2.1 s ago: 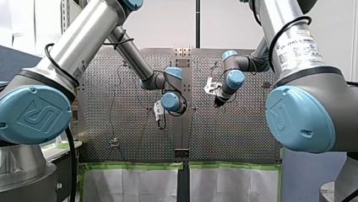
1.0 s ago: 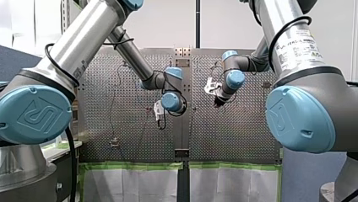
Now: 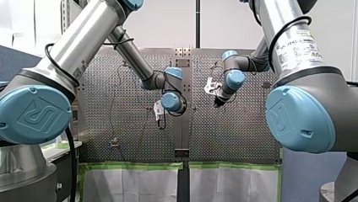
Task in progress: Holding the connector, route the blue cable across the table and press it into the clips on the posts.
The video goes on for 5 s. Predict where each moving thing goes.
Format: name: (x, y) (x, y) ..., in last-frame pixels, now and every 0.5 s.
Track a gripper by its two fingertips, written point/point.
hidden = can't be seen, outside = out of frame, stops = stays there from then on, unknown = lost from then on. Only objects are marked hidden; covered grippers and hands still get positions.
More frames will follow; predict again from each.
small cable connector: (216, 107) (216, 107) (216, 107) (216, 107) (216, 107) (216, 107) (216, 109) (215, 118) (215, 120) (215, 120) (215, 111)
right gripper: (215, 107)/(218, 108) (215, 107)/(218, 108) (215, 107)/(218, 108) (215, 107)/(218, 108) (215, 107)/(218, 108) (215, 107)/(218, 108) (215, 108)/(218, 109) (214, 117)/(217, 118) (214, 119)/(217, 121) (214, 119)/(217, 121) (214, 110)/(217, 111)

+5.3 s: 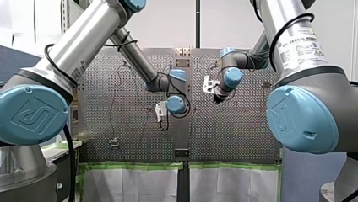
small cable connector: (215, 104) (215, 106) (215, 109) (216, 109) (219, 108) (221, 108) (222, 108) (224, 109) (226, 107) (227, 104) (227, 103)
left gripper: (179, 110)/(181, 110) (179, 113)/(181, 113) (179, 116)/(181, 116) (179, 116)/(181, 116) (180, 114)/(182, 114) (180, 114)/(182, 114) (182, 112)/(184, 112) (190, 108)/(192, 108) (197, 104)/(200, 104) (200, 106)/(202, 106) (202, 109)/(204, 109)
right gripper: (214, 103)/(216, 104) (214, 106)/(216, 107) (214, 108)/(216, 109) (215, 108)/(218, 110) (218, 107)/(220, 109) (220, 107)/(222, 109) (221, 107)/(224, 109) (223, 107)/(226, 109) (225, 106)/(228, 108) (226, 103)/(228, 105) (226, 102)/(228, 104)

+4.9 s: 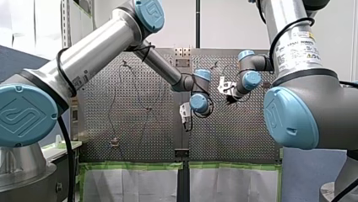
small cable connector: (227, 103) (227, 103) (227, 103) (224, 92) (224, 78) (226, 69) (227, 66) (226, 65) stops
left gripper: (201, 110)/(204, 110) (205, 104)/(207, 104) (205, 105)/(207, 105) (206, 99)/(208, 99) (206, 87)/(208, 87) (207, 79)/(210, 79) (208, 75)/(210, 75) stops
right gripper: (226, 102)/(228, 104) (226, 102)/(228, 104) (226, 102)/(228, 104) (223, 90)/(225, 93) (223, 77)/(225, 79) (225, 68)/(227, 70) (226, 65)/(228, 67) (225, 63)/(227, 66) stops

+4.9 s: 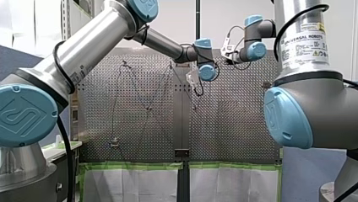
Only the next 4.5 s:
left gripper: (208, 73)/(210, 73) (206, 74)/(209, 74) (206, 77)/(208, 77) (207, 74)/(210, 73) (207, 66)/(212, 65) (205, 58)/(210, 57) (204, 53)/(209, 51) (204, 47)/(209, 45) (200, 77)/(205, 76) (194, 107)/(200, 105)

